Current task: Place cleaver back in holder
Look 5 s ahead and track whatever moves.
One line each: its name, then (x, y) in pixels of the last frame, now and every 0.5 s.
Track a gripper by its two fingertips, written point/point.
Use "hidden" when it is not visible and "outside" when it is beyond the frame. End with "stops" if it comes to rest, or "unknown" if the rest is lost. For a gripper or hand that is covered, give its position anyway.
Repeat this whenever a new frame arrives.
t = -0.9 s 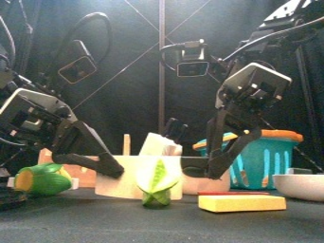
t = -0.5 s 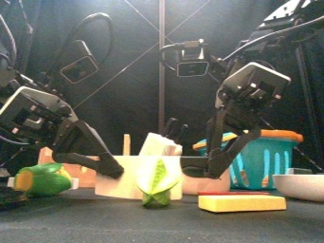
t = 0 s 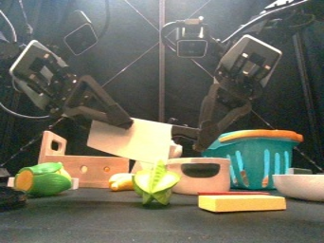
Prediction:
toy cleaver with black handle: (140, 139) (150, 128) (160, 116) (169, 99) (175, 90) (177, 102) (177, 112) (177, 115) (176, 116) (175, 120) (171, 125)
left gripper: (128, 127)/(132, 122) (133, 84)/(134, 94) (127, 60)/(127, 76) (115, 54)/(114, 68) (103, 69)/(103, 81) (98, 78)/(98, 89) (96, 81)/(97, 92) (95, 82)/(96, 93) stops
right gripper: (200, 151)/(196, 147) (206, 133)/(202, 130) (210, 114)/(206, 112) (208, 87)/(203, 85) (205, 71)/(201, 69) (204, 79)/(199, 78) (202, 89)/(197, 87) (200, 92)/(195, 91) (200, 94)/(195, 92) (198, 97)/(192, 96) (194, 101)/(188, 100)

